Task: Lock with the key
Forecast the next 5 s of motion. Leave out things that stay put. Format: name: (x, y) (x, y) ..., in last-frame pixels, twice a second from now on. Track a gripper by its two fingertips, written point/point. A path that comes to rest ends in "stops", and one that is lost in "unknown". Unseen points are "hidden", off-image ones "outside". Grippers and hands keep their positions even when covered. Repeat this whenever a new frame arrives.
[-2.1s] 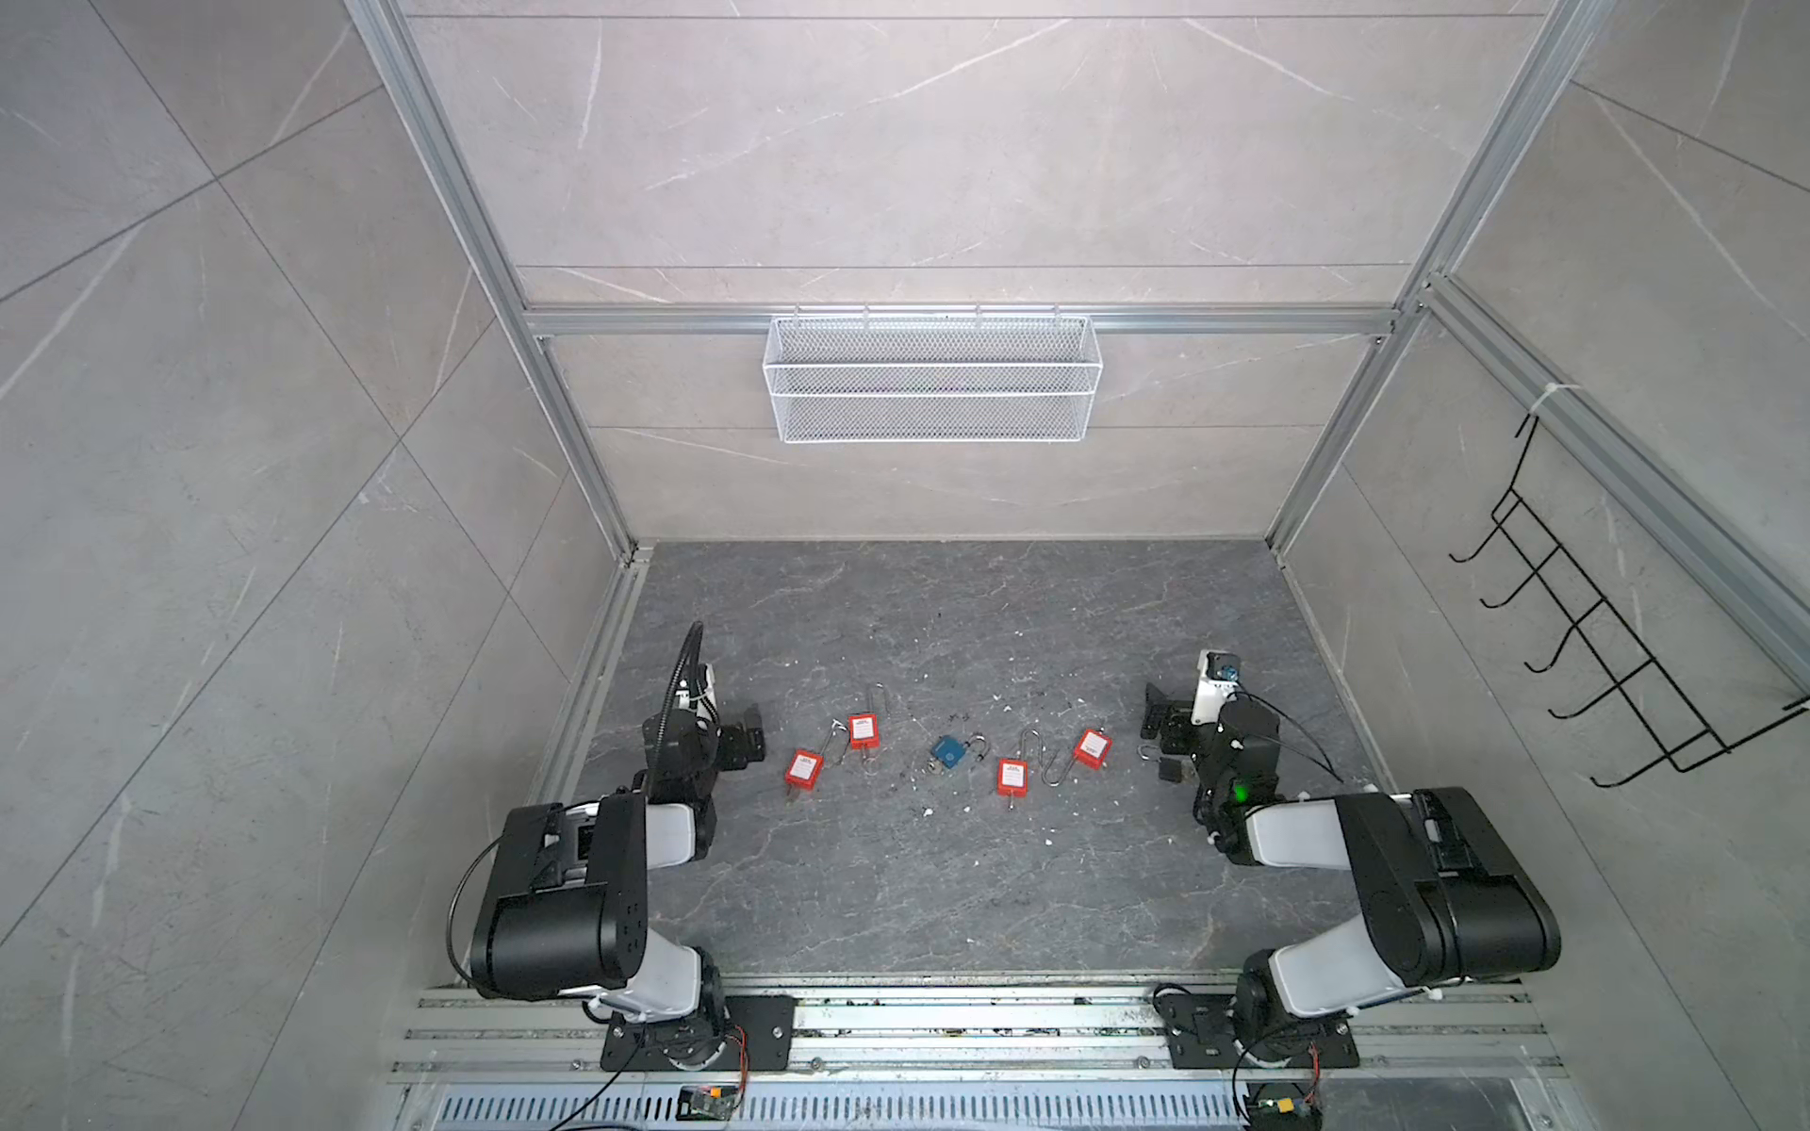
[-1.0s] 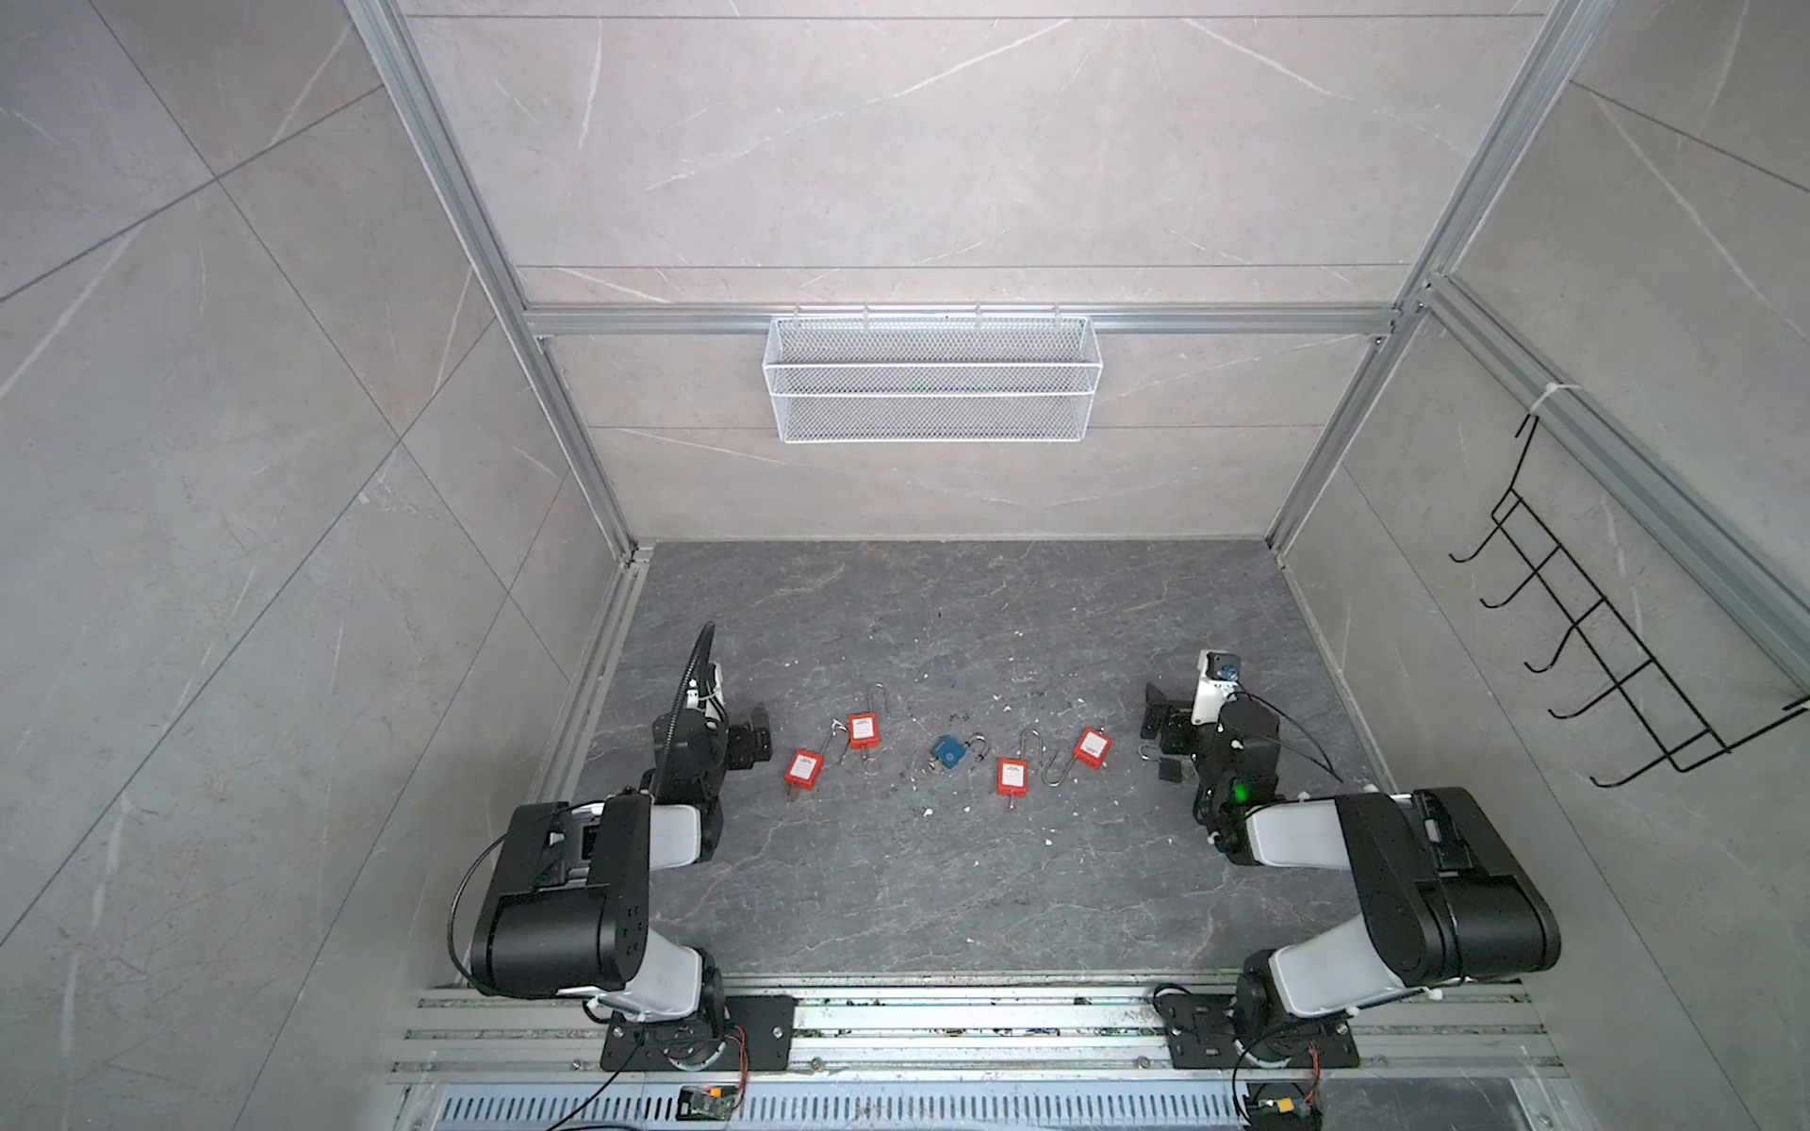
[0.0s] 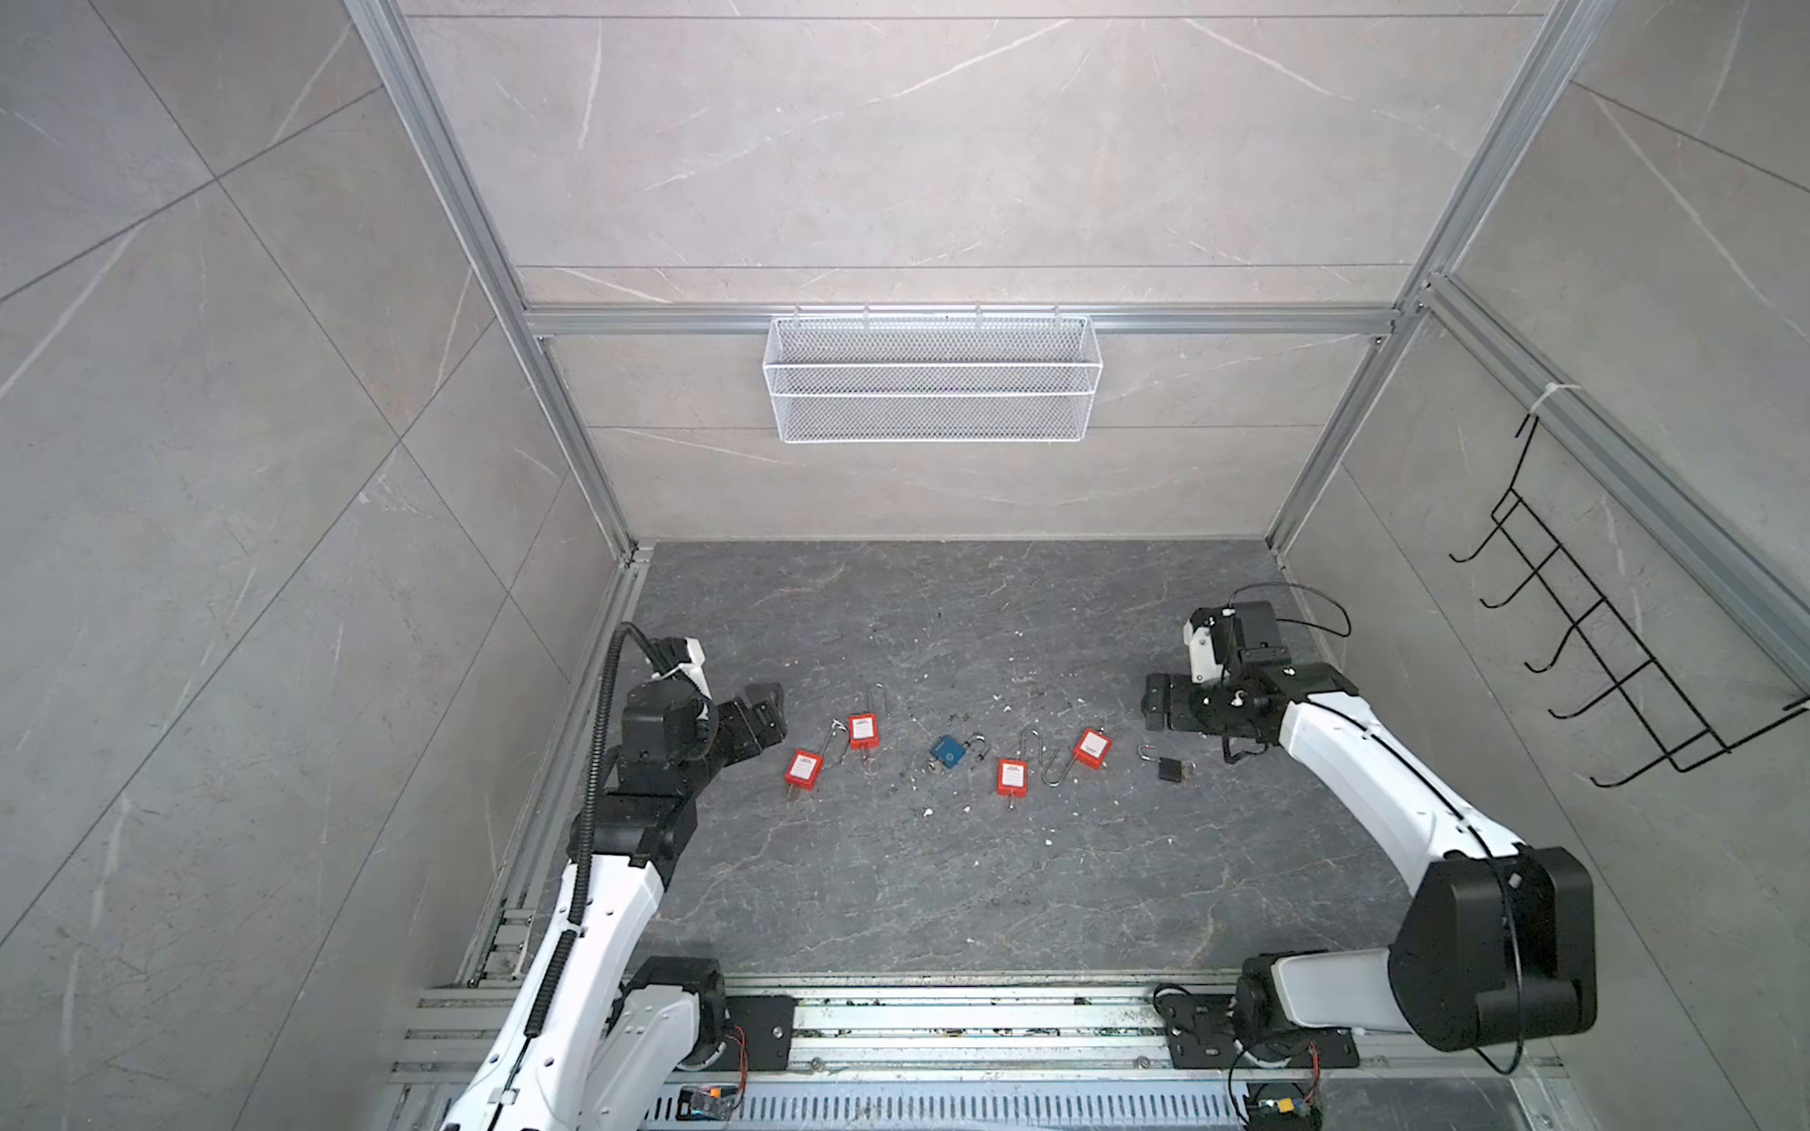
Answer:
left gripper: (786, 735)/(778, 690) (846, 769)/(840, 721) (874, 772)/(868, 724) (879, 770)/(873, 722) (882, 766)/(877, 718) (882, 766)/(878, 718) (882, 766)/(879, 718) (879, 765)/(878, 715) (875, 784)/(887, 736) (914, 799)/(932, 748) (960, 800)/(984, 747)
right gripper: (1145, 727)/(1148, 679) (1131, 749)/(1137, 701) (1120, 749)/(1126, 701) (1123, 763)/(1131, 715) (1134, 769)/(1139, 721) (1145, 779)/(1147, 736) (1148, 782)/(1148, 752) (1133, 771)/(1130, 746) (1094, 753)/(1092, 735) (1061, 775)/(1061, 761) (1042, 811)/(1041, 797)

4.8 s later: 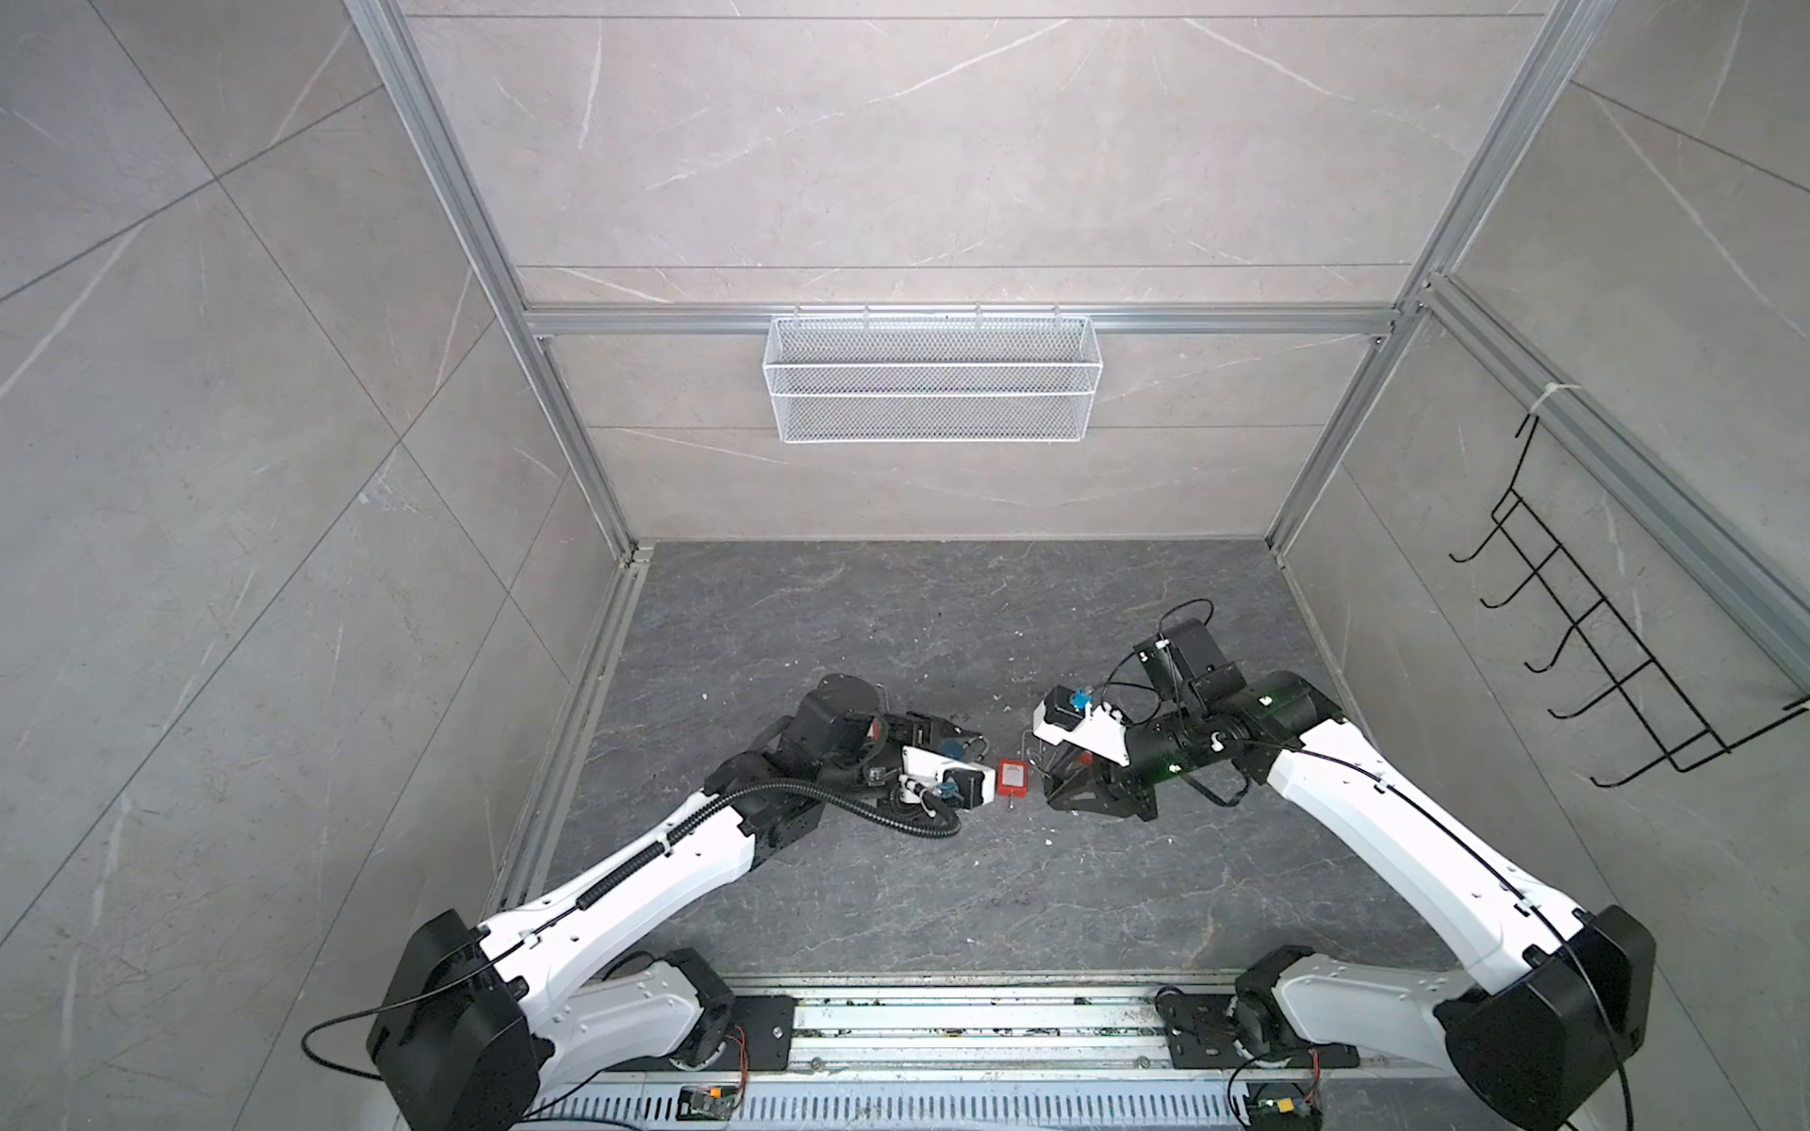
left gripper: (953, 800)/(970, 744) (970, 800)/(1004, 752) (984, 803)/(1015, 766) (985, 805)/(1008, 773) (986, 807)/(1000, 779) (993, 807)/(1001, 785) (1000, 813)/(1006, 795) (1004, 819)/(1004, 802) (993, 819)/(993, 806) stops
right gripper: (1046, 803)/(1046, 789) (1035, 823)/(1032, 809) (1032, 831)/(1027, 814) (1037, 827)/(1031, 810) (1041, 823)/(1035, 806) (1040, 818)/(1034, 803) (1031, 819)/(1025, 805) (1022, 820)/(1019, 806) (1015, 820)/(1013, 809) stops

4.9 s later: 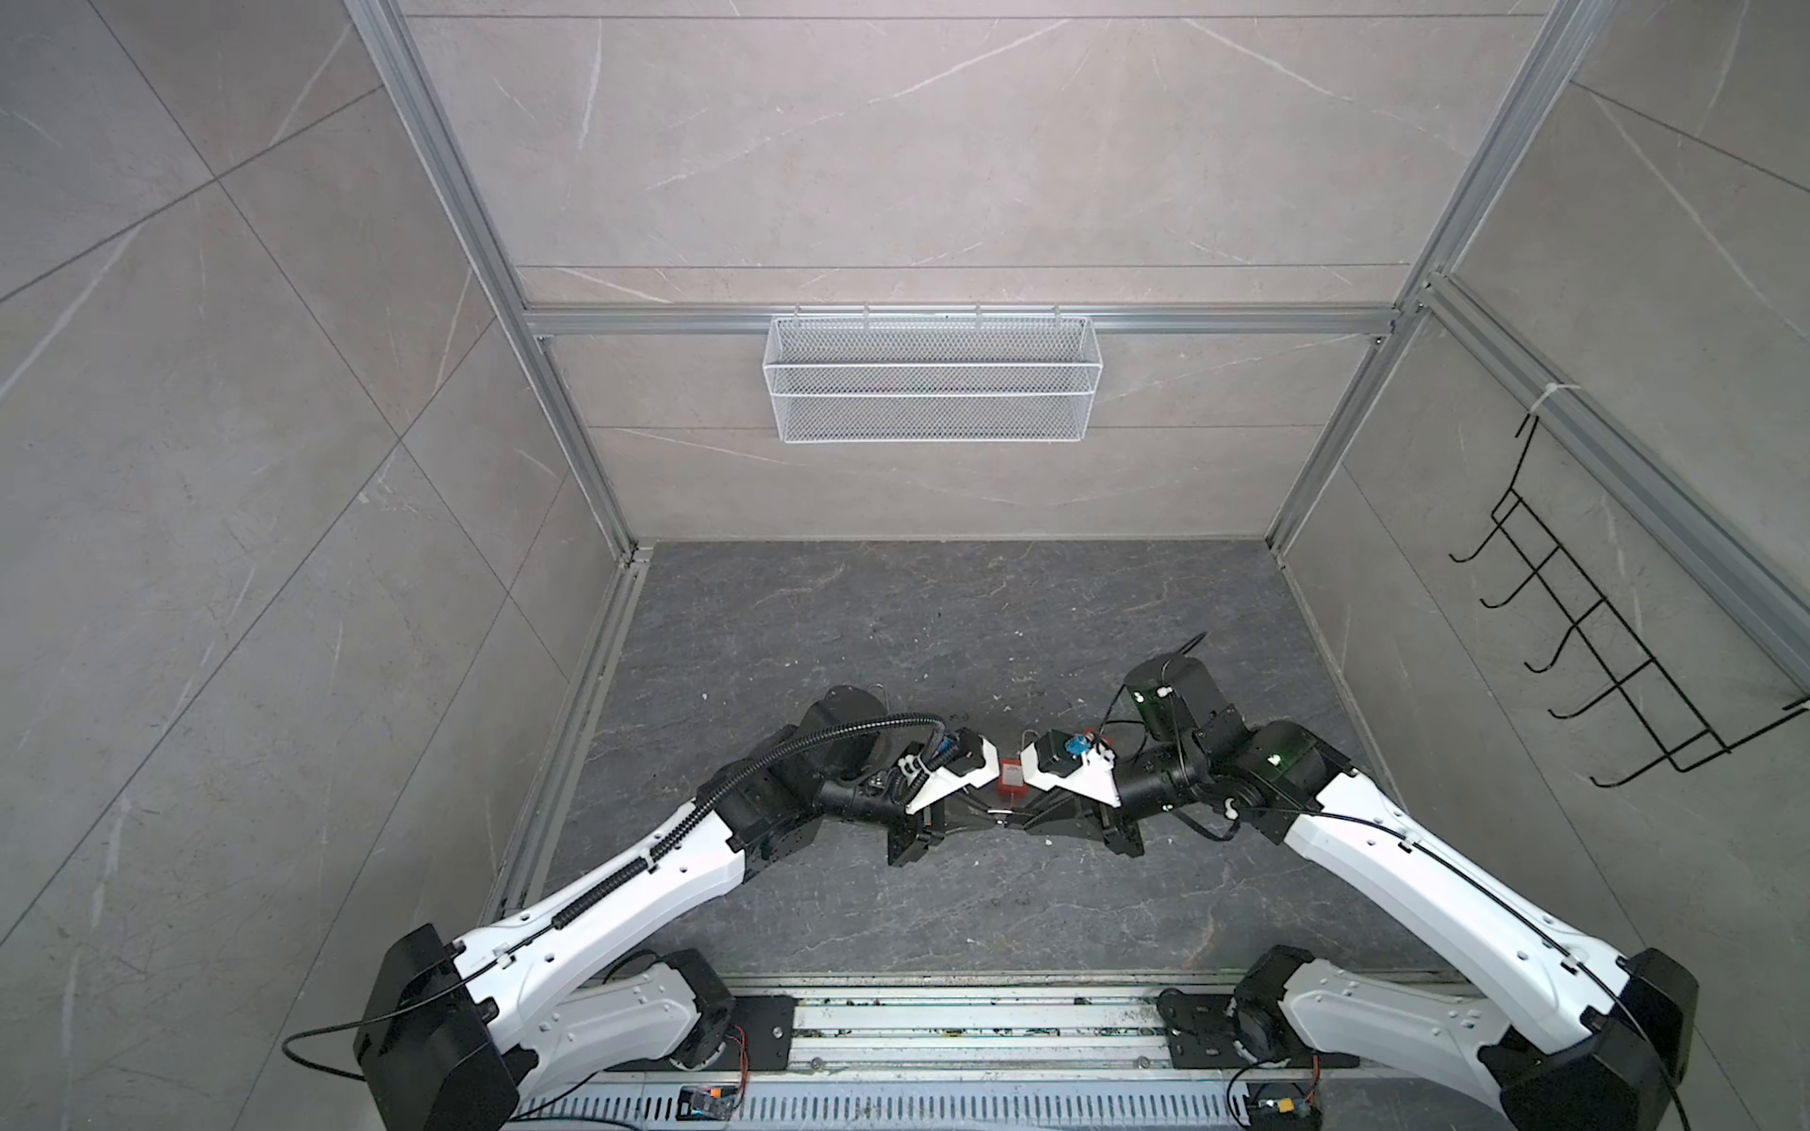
small black padlock: (998, 817) (994, 824) (1001, 824) (1002, 823) (995, 823) (995, 823) (972, 818) (940, 824) (929, 839) stops
left gripper: (993, 820)/(993, 811) (995, 827)/(995, 819) (997, 828)/(997, 820) (994, 828)/(994, 820) (987, 828)/(987, 820) (987, 828)/(987, 820) (963, 824)/(963, 815) (929, 825)/(936, 817) (920, 837)/(928, 831) (928, 845)/(939, 840) (928, 837)/(950, 828)
right gripper: (1007, 823)/(1007, 811) (1002, 835)/(1002, 819) (1008, 842)/(1012, 817) (1020, 843)/(1028, 812) (1025, 838)/(1030, 811) (1013, 834)/(1015, 814) (1043, 818)/(1046, 803) (1045, 803)/(1052, 789) (1050, 807)/(1061, 793) (1041, 820)/(1052, 806) (1035, 837)/(1046, 820)

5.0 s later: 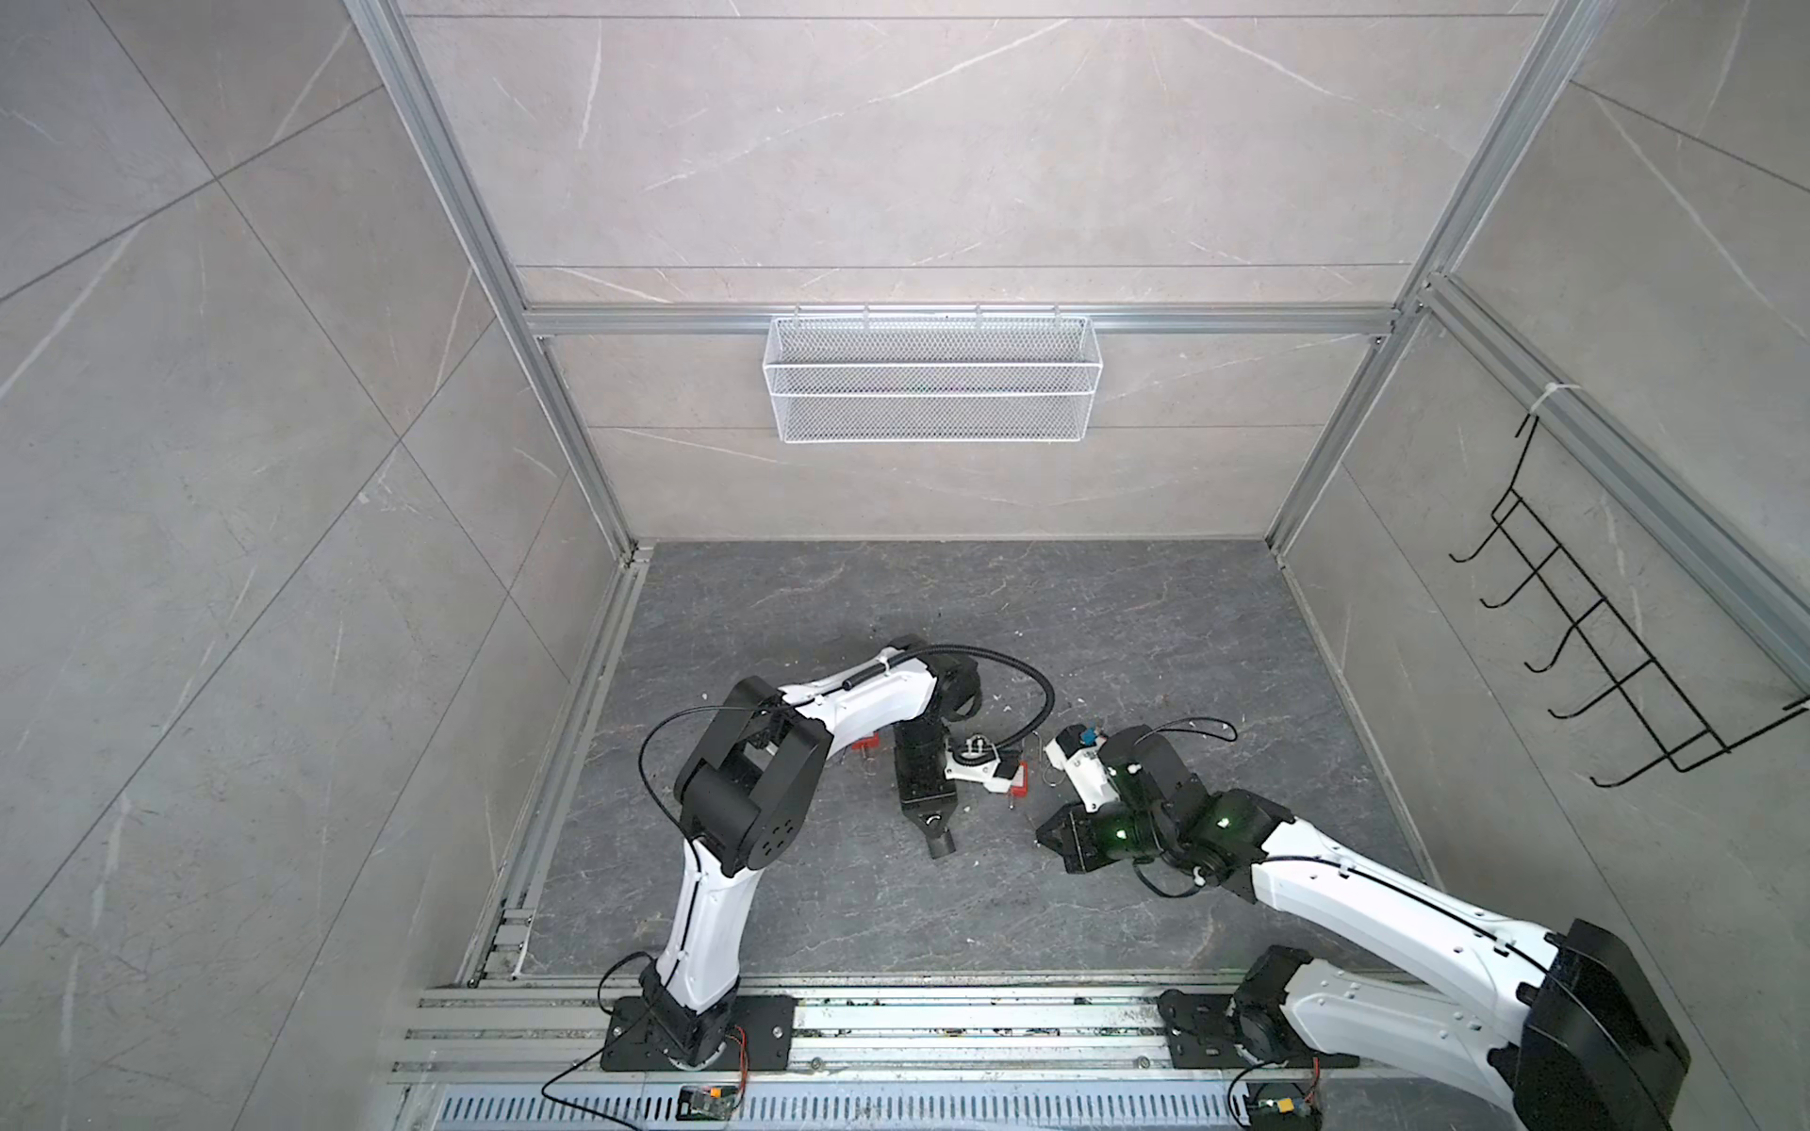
left gripper: (928, 837)/(950, 828) (896, 800)/(933, 795) (871, 810)/(910, 787) (845, 821)/(887, 779) (848, 823)/(891, 779) (859, 823)/(903, 781) (869, 823)/(914, 783) stops
right gripper: (1035, 837)/(1046, 820) (1015, 848)/(1029, 831) (991, 843)/(998, 817) (966, 838)/(968, 803) (989, 806)/(986, 768) (1023, 767)/(1016, 727) (1057, 729)/(1046, 687) (1068, 728)/(1059, 686) (1074, 736)/(1067, 696) stops

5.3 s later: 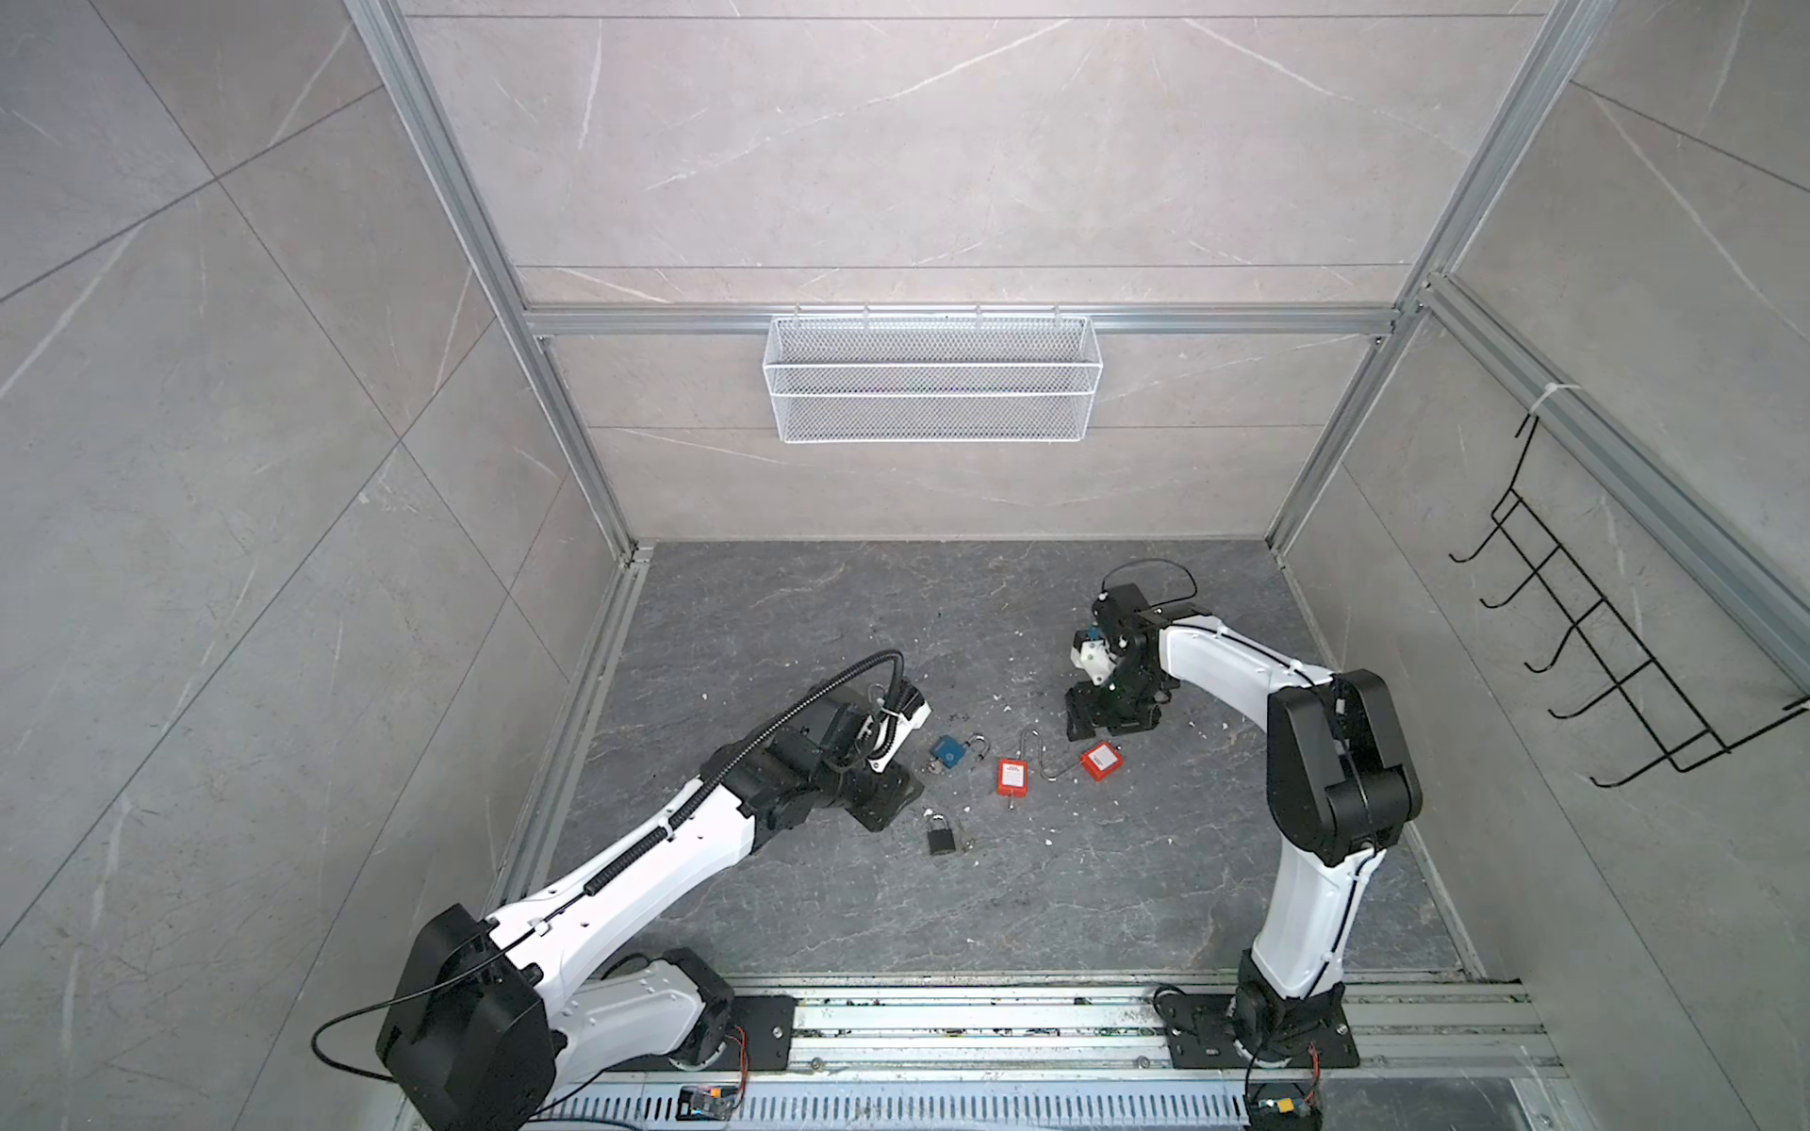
red padlock: (1100, 761) (1103, 777) (1100, 790) (1101, 792) (1103, 792) (1098, 792) (1086, 792) (1058, 803) (1046, 813) stops
left gripper: (877, 828)/(922, 789) (878, 832)/(923, 793) (881, 834)/(926, 795) (882, 834)/(928, 795) (882, 834)/(928, 795) (882, 833)/(928, 793) (879, 831)/(928, 789) (945, 823)/(970, 800) (981, 816)/(986, 791) stops
right gripper: (1072, 738)/(1069, 698) (1072, 772)/(1076, 728) (1075, 786)/(1080, 739) (1085, 789)/(1080, 746) (1089, 798)/(1072, 758) (1090, 803)/(1070, 765) (1086, 803)/(1066, 769) (1063, 823)/(1060, 792) (1054, 832)/(1052, 801) stops

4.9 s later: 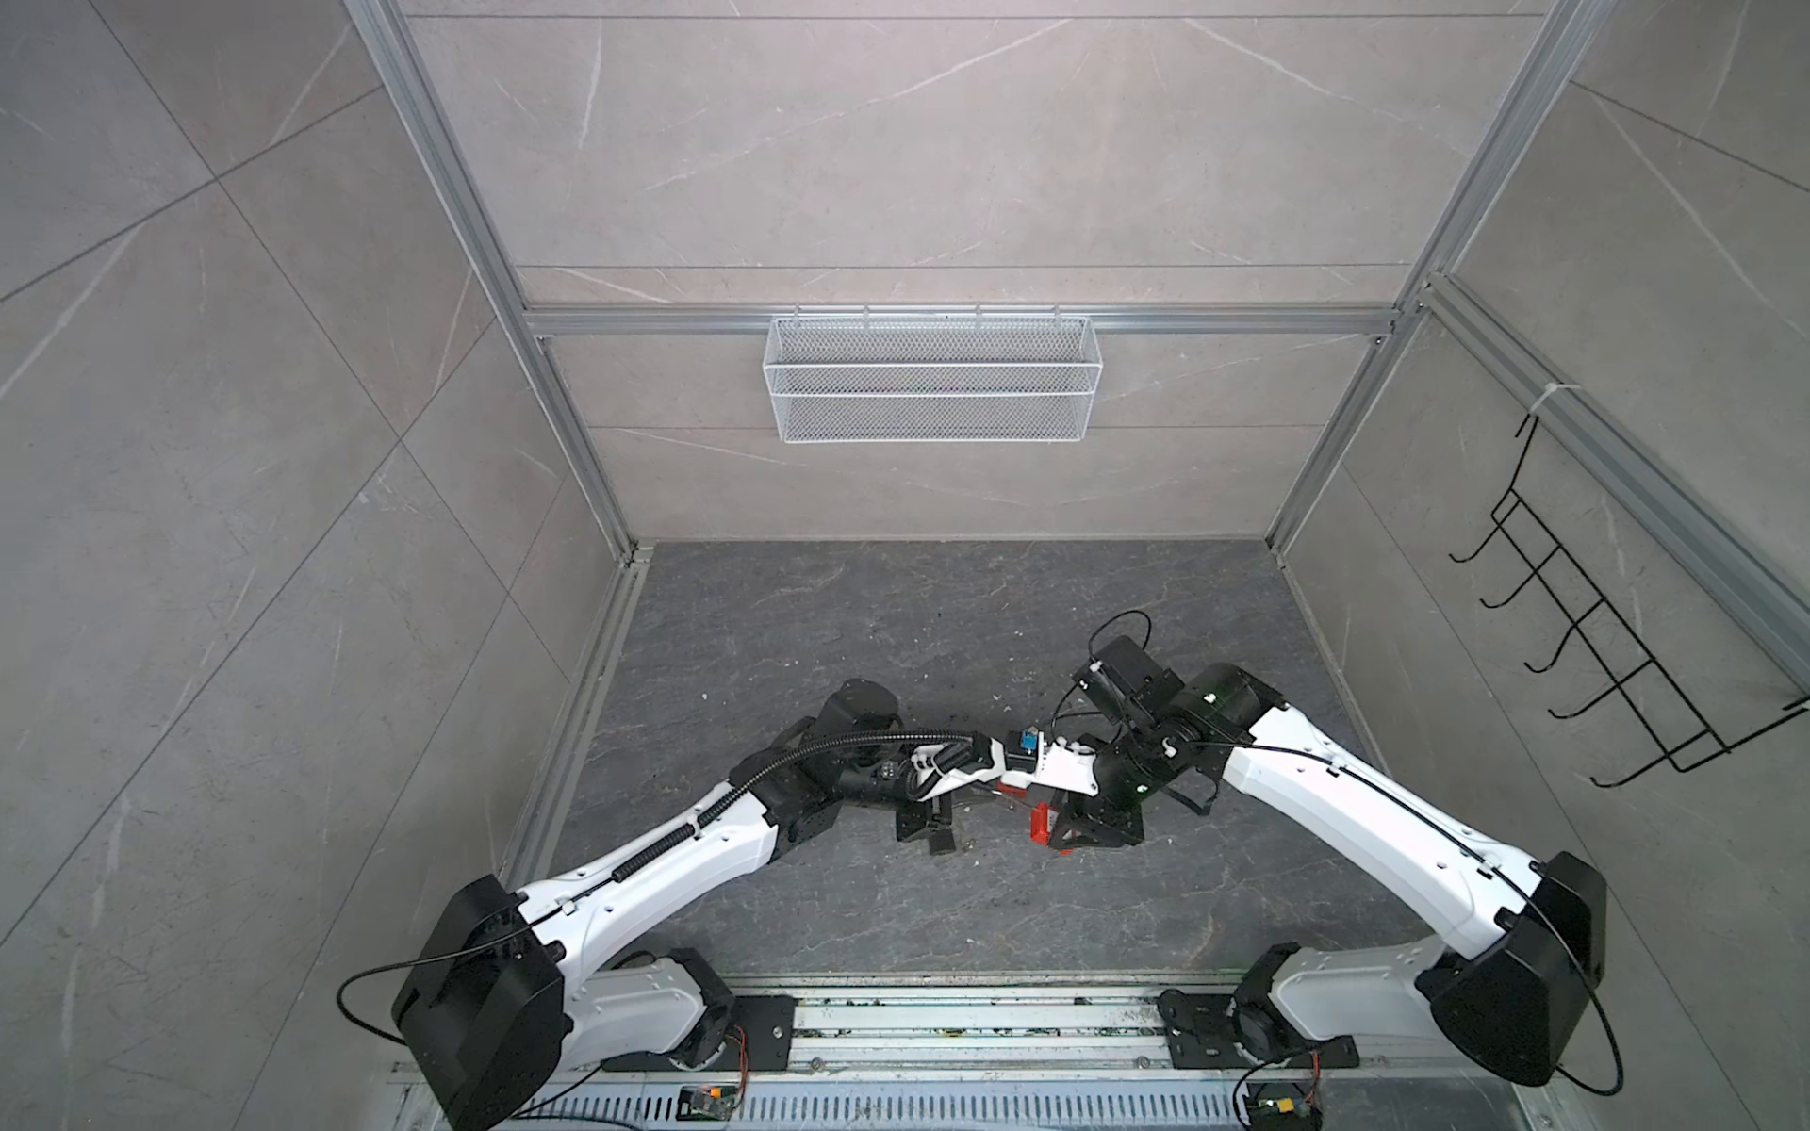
red padlock: (1049, 826) (1045, 804) (1043, 809) (1042, 816) (1041, 824) (1039, 823) (1038, 819) (1036, 816) (1030, 810) (1019, 805) (1013, 814)

